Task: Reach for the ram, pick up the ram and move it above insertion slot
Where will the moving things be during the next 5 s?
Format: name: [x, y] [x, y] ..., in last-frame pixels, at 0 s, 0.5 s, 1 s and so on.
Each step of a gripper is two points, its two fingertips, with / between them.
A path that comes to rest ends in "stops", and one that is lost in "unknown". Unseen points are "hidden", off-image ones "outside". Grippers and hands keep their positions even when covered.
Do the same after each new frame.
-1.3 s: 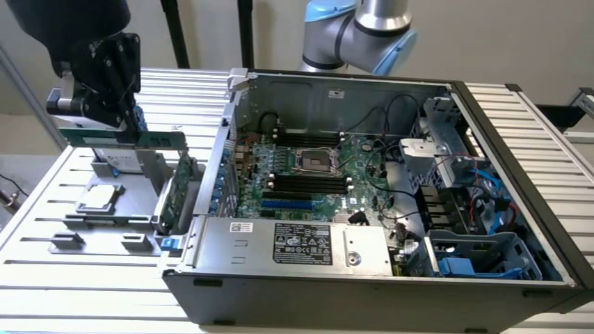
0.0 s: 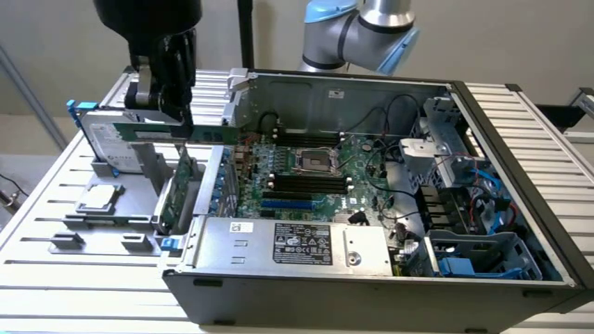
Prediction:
green RAM module: [177, 134] [198, 134] [219, 134] [238, 132] [252, 127] [266, 122] [280, 117] [294, 112] [303, 108] [309, 108] [313, 108]
gripper: [186, 126]/[185, 128] [207, 126]/[206, 128] [227, 127]/[227, 129] [248, 125]/[248, 127] [264, 121]/[264, 123] [277, 116]/[277, 118] [288, 111]/[288, 113] [299, 106]/[299, 108] [308, 103]/[308, 104] [315, 103]/[315, 104] [320, 104]/[320, 106]

